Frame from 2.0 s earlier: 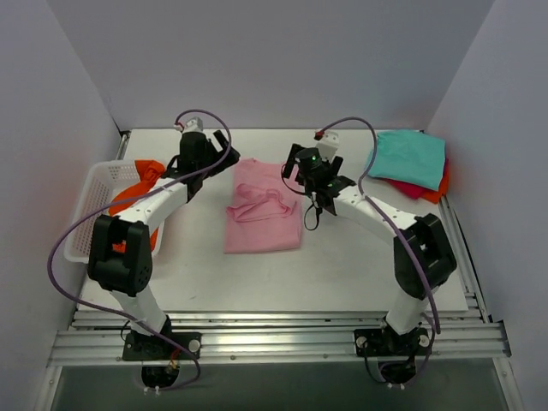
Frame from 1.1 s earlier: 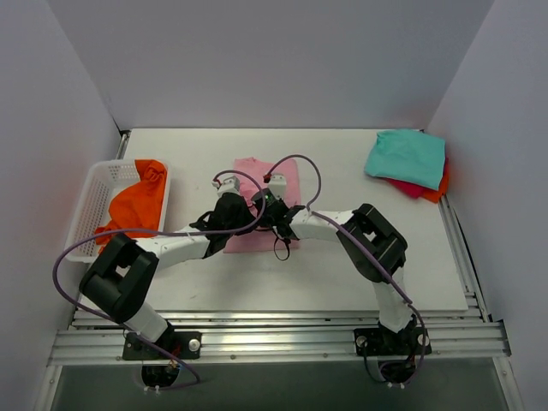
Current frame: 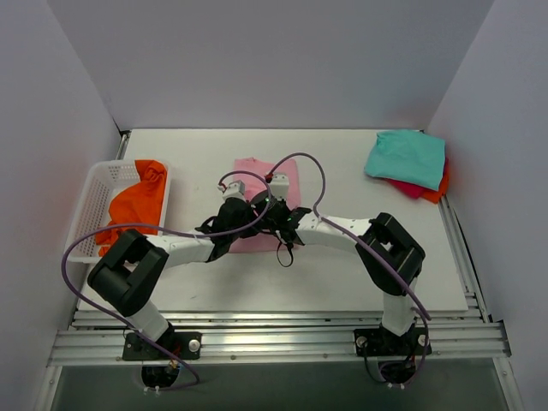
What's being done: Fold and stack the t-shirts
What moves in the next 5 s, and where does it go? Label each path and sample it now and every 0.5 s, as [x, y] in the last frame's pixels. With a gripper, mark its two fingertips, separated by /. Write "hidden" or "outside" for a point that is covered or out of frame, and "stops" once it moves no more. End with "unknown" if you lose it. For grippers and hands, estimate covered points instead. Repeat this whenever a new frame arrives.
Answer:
pink t-shirt: [265, 207] [265, 206] [262, 199] [250, 195] [241, 194] [240, 195] [239, 196] [239, 199] [242, 203] [246, 206] [251, 208]
robot's left gripper: [262, 222]/[262, 222] [249, 232]/[249, 232] [245, 227]/[245, 227] [247, 223]/[247, 223] [248, 226]/[248, 226] [250, 226]/[250, 226] [249, 227]/[249, 227] [253, 229]/[253, 229] [253, 234]/[253, 234] [255, 223]/[255, 223] [260, 220]/[260, 220]
robot's right gripper: [261, 216]/[261, 216] [254, 230]/[260, 230] [254, 226]/[254, 226] [253, 207]/[253, 207] [260, 188]/[260, 188] [244, 160]/[247, 161] [273, 133]/[291, 138] [266, 175]/[266, 175] [266, 216]/[266, 216] [270, 221]/[270, 221] [273, 225]/[273, 225]

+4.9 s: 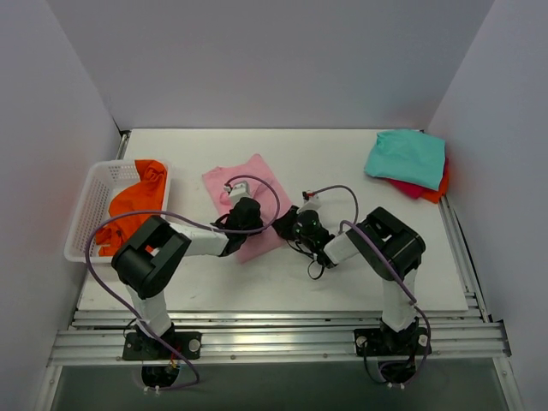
pink t-shirt: [250, 207] [255, 212] [255, 213] [263, 218] [267, 220] [267, 220] [265, 220] [264, 221] [272, 226] [278, 229] [272, 214]
robot's left gripper: [260, 221]/[260, 221] [227, 198]/[227, 198] [216, 155]/[217, 155] [236, 249]/[259, 248] [245, 274]/[267, 270] [265, 277]/[265, 277] [246, 273]/[246, 273] [236, 273]/[236, 273] [235, 272]/[235, 272] [234, 257]/[234, 257] [229, 226]/[229, 226]
robot's right gripper: [272, 224]/[272, 224] [278, 228]/[278, 228] [278, 230]/[278, 230] [281, 211]/[302, 216] [304, 231]/[327, 236] [304, 235]/[326, 240] [302, 243]/[322, 248] [300, 243]/[302, 243] [309, 256]/[309, 256] [315, 245]/[315, 245] [306, 223]/[306, 223]

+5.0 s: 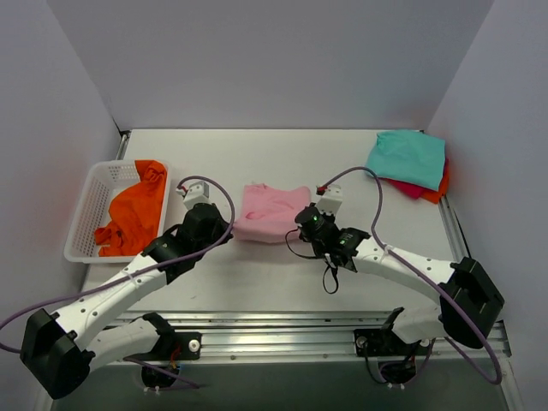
pink t-shirt: [271, 214] [268, 195] [269, 194] [269, 194] [268, 194] [260, 192] [331, 120] [387, 127] [404, 154] [419, 168] [423, 172]
robot's left gripper: [229, 226]/[229, 226] [226, 162]/[245, 152] [214, 142]/[235, 133] [218, 166]/[238, 158] [222, 167]/[240, 159] [224, 173]/[242, 165] [226, 191]/[243, 182] [235, 191]/[252, 183] [239, 192]/[256, 185] [242, 193]/[259, 187] [242, 194]/[259, 188]
robot's right gripper: [306, 223]/[306, 223] [291, 165]/[313, 174] [311, 145]/[336, 159] [299, 181]/[323, 192] [289, 187]/[311, 197] [284, 186]/[284, 186] [316, 87]/[317, 88] [414, 147]/[414, 148] [420, 156]/[420, 157] [448, 180]/[458, 204] [440, 168]/[451, 194]

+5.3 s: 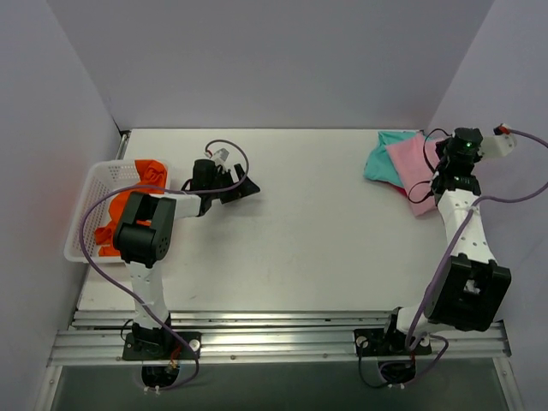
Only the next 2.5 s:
robot's left gripper: [243, 194]/[260, 188] [245, 194]/[261, 188] [245, 192]/[262, 187] [245, 192]/[262, 187] [244, 192]/[262, 188] [247, 176]/[269, 177]
robot's right gripper: [449, 140]/[451, 143] [407, 171]/[407, 171] [417, 159]/[417, 159] [424, 160]/[424, 160] [425, 134]/[437, 156] [371, 148]/[392, 163]

